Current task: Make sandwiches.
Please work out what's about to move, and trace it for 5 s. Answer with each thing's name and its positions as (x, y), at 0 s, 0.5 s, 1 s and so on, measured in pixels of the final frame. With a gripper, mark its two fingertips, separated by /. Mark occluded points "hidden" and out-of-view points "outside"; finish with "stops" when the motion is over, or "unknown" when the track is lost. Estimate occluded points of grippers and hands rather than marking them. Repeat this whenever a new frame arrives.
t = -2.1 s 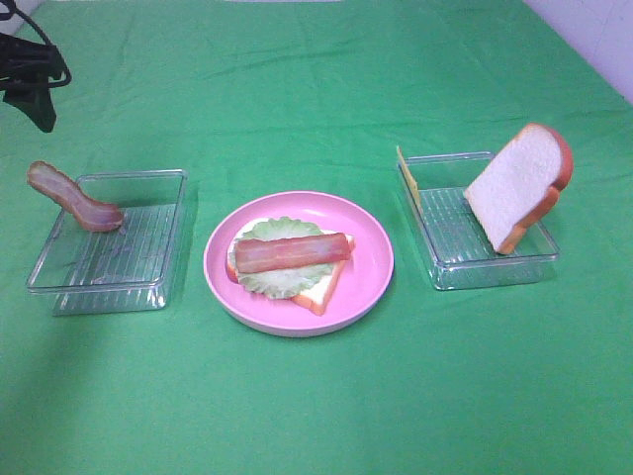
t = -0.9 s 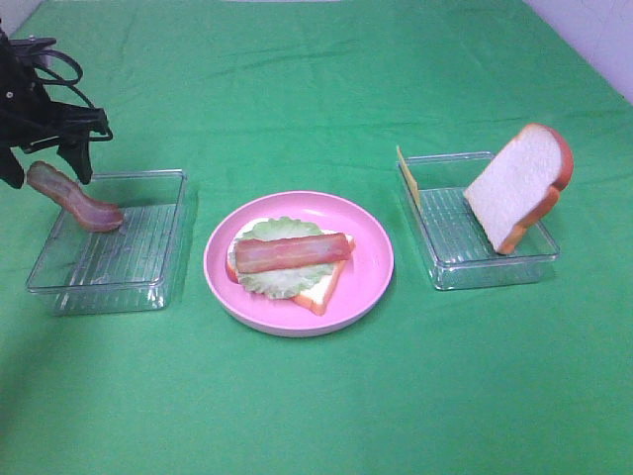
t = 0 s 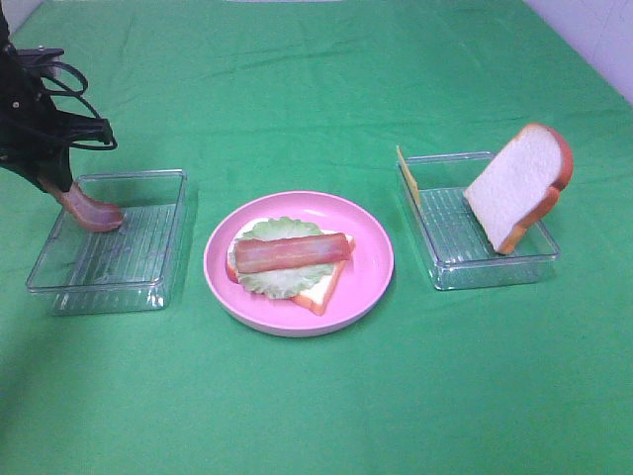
bacon strip: (77, 201) (79, 198) (100, 148) (213, 103) (271, 148) (326, 199) (335, 204) (308, 230) (293, 242) (283, 246) (282, 246)
left gripper: (53, 192)/(66, 191) (58, 187)/(64, 187) (90, 134)/(97, 132) (201, 88)/(207, 83) (262, 134)/(269, 129) (320, 186)/(327, 181) (323, 191)/(330, 186) (288, 214)/(296, 210) (259, 220)/(277, 219) (203, 173)/(257, 181) (93, 79)/(158, 95)

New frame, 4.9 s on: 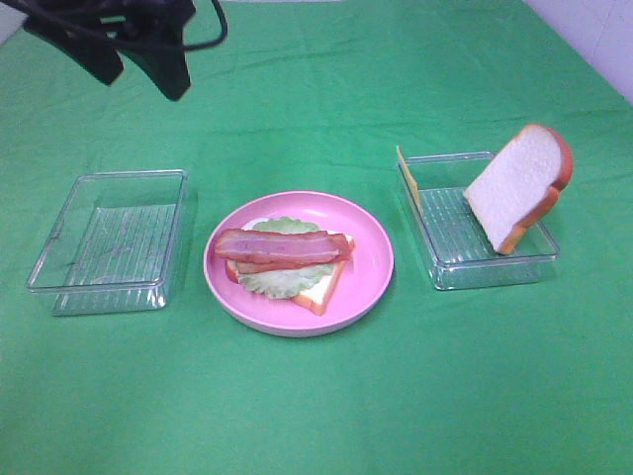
left gripper: (109, 84)/(175, 100) (0, 49)/(53, 64) outside outside outside outside outside outside outside outside outside
right gripper: outside outside outside outside outside outside outside (437, 115)/(501, 116) (393, 142)/(447, 144) (380, 170)/(425, 173) (386, 183)/(424, 184)

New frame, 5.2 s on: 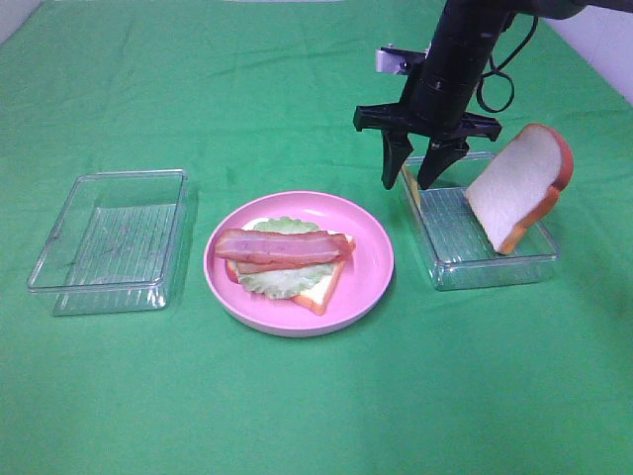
yellow cheese slice: (410, 185) (415, 200) (411, 189) (411, 189) (411, 189) (413, 186) (414, 172) (412, 145) (357, 121) (291, 195) (264, 222)
right gripper: (388, 188)/(423, 189) (399, 182)/(406, 182) (396, 169)/(412, 169) (391, 170)/(428, 170) (392, 181)/(425, 181) (400, 188)/(420, 185) (407, 178)/(417, 173) (406, 146)/(415, 141) (356, 119)/(367, 115) (289, 192)/(299, 187) (261, 221)/(271, 217)

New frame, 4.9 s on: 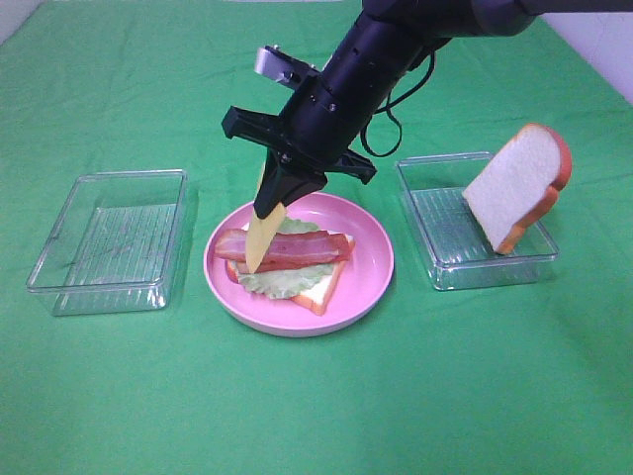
yellow cheese slice: (264, 219) (269, 237) (295, 243) (300, 248) stops
white bread slice: (518, 188) (518, 188) (518, 188) (518, 188) (518, 188) (518, 188) (518, 188) (518, 188) (516, 185) (506, 163) (449, 121)
right gripper: (259, 218)/(270, 214) (276, 237)/(286, 232) (303, 236)/(325, 231) (307, 209)/(362, 203) (360, 154)/(422, 148) (488, 125)/(553, 132) (551, 121)/(615, 138) (534, 149)/(579, 163) (533, 164)/(557, 167) (526, 141)/(549, 146) (476, 102)/(498, 113)

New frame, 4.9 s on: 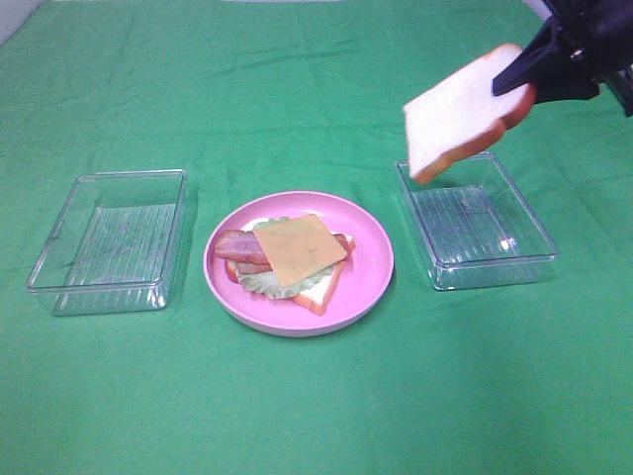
white bread slice: (467, 113) (333, 172) (293, 222) (270, 231) (262, 222) (256, 220) (261, 236) (269, 240) (276, 246) stops
right gripper: (494, 93)/(516, 103) (360, 159)/(381, 175) (317, 213)/(338, 229) (293, 218)/(315, 235) (286, 209)/(308, 226) (281, 205)/(303, 224) (281, 214)/(308, 238) (277, 195)/(322, 240) (303, 195)/(358, 231) (365, 183)/(435, 192) (499, 222)/(558, 219)

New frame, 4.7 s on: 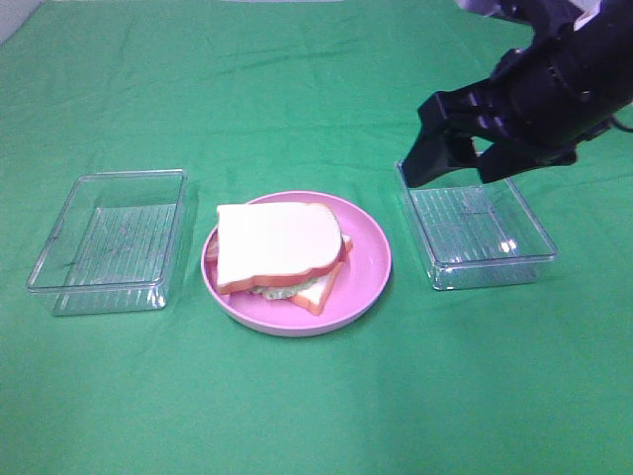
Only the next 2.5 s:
right gripper: (408, 186)/(484, 181) (579, 253)/(623, 252) outside outside outside outside

